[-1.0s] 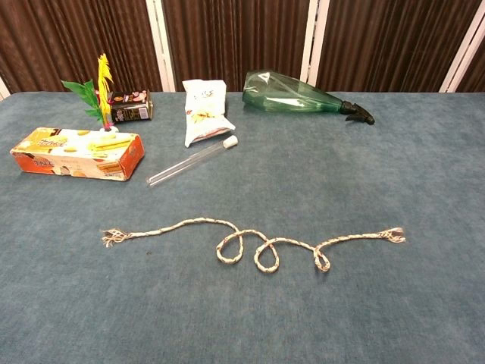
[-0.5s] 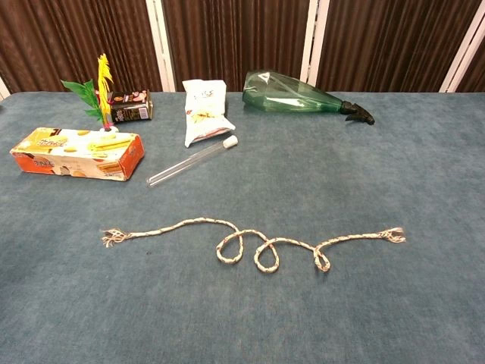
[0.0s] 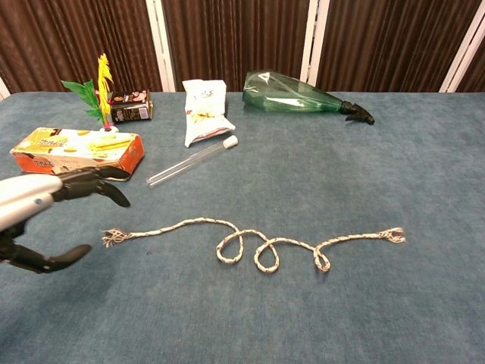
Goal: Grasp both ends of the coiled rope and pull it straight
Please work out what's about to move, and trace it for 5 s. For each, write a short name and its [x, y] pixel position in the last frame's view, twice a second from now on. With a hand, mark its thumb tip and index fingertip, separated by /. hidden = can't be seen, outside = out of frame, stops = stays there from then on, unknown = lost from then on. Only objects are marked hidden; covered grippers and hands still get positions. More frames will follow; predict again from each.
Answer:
left robot hand: [90, 247]/[128, 205] [131, 238]/[152, 214] [127, 239]/[141, 224] [122, 238]/[130, 229] [119, 238]/[124, 232] [112, 233]/[115, 228] [99, 228]/[103, 222] [91, 222]/[95, 217] [91, 220]/[95, 215] [90, 219]/[94, 214] [83, 214]/[87, 208]
right robot hand: outside outside outside outside outside outside [469, 225]/[447, 189] [406, 240]/[393, 219] [396, 237]/[391, 227] [394, 235]/[390, 230] [403, 227]/[399, 221]

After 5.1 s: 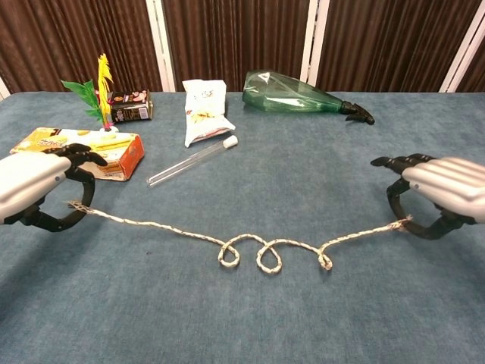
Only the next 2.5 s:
white braided rope: [253, 239] [256, 226] [257, 210] [258, 202] [261, 221] [265, 224]
left robot hand: [82, 212]/[86, 206] [51, 192]/[55, 186] [20, 186]/[24, 180] [8, 193]/[11, 187] [17, 208]/[26, 196] [24, 218]/[52, 180]
right robot hand: [405, 225]/[402, 219] [435, 202]/[430, 196] outside outside outside outside

